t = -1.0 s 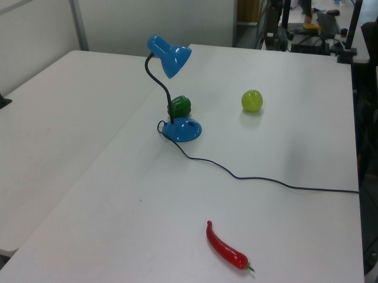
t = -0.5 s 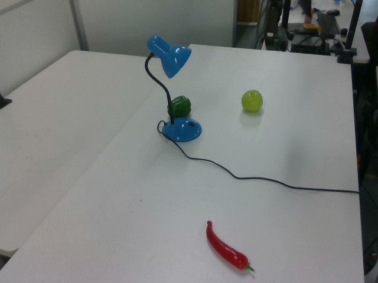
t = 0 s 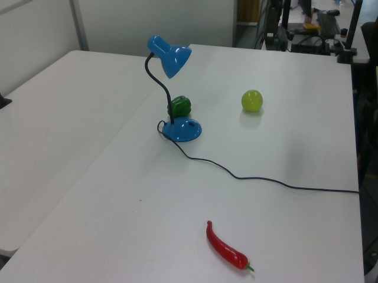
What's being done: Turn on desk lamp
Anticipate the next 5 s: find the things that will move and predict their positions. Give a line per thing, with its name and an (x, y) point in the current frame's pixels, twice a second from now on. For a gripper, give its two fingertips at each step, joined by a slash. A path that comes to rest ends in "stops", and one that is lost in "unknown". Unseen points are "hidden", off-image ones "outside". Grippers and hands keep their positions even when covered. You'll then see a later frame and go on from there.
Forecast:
gripper: (273, 35)/(269, 44) (272, 40)/(270, 45) (270, 45)/(270, 47) (271, 52)/(271, 52) (256, 66)/(256, 66) (238, 78)/(238, 78) (228, 91)/(228, 91) (215, 102)/(215, 102) (205, 108)/(205, 108) (196, 110)/(196, 110) (194, 116)/(193, 116)

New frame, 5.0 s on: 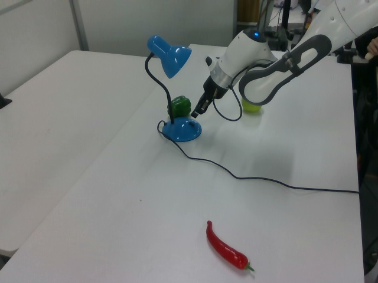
gripper: (194, 116)/(193, 116) (193, 119)/(193, 119) (191, 121)/(191, 121) (191, 121)/(191, 121) (190, 121)/(189, 121) (188, 122)/(188, 122) (186, 122)/(186, 122) (185, 123)/(185, 123) (188, 118)/(188, 118) (213, 114)/(213, 114) (244, 90)/(243, 98)

